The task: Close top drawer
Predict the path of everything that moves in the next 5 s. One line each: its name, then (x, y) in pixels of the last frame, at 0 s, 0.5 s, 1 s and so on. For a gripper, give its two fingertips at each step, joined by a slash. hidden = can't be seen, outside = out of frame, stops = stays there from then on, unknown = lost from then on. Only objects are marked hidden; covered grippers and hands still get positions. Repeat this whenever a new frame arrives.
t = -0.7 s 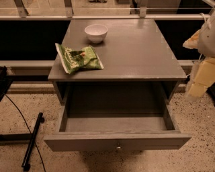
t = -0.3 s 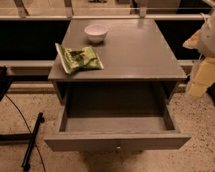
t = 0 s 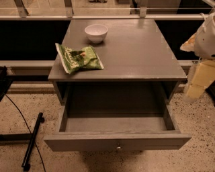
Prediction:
robot gripper with yellow fingers: (181, 48)/(188, 100) (173, 72)/(182, 122) (168, 92)/(175, 131) (165, 112)/(168, 133) (162, 131)/(161, 135) (158, 140)/(158, 144) (154, 150)/(154, 155) (147, 156)/(148, 161) (142, 155)/(143, 160) (140, 150)/(141, 154) (139, 143)/(139, 147)

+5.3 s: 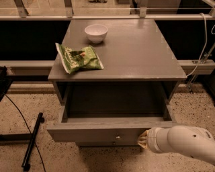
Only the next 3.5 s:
gray wooden drawer: (116, 104) (116, 98) (115, 92) (115, 87) (115, 83) (115, 81) stops
robot gripper with yellow fingers: (138, 138)/(138, 142) (136, 131)/(136, 135) (134, 123)/(133, 127) (132, 117)/(132, 121) (132, 113)/(132, 116) (132, 110)/(132, 113) stops

